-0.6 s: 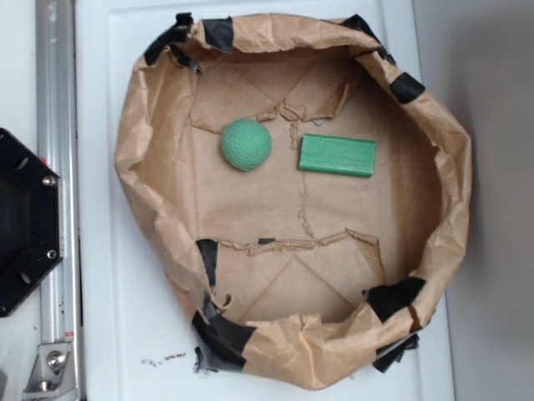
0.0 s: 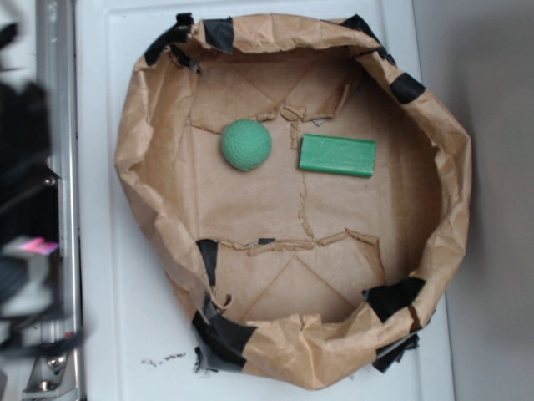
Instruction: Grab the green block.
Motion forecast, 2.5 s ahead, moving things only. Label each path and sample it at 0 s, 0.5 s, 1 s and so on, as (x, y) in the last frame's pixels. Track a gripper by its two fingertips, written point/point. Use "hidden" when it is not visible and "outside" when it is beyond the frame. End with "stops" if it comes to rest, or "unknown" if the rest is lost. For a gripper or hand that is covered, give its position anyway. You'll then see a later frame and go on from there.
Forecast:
green block: (338, 155) (338, 155) (338, 155) (341, 142) (330, 158) (318, 178)
black robot gripper: outside (297, 168)/(305, 86) (317, 195)/(327, 115) (335, 167)/(341, 117) (324, 181)/(329, 137) (310, 203)/(315, 155)

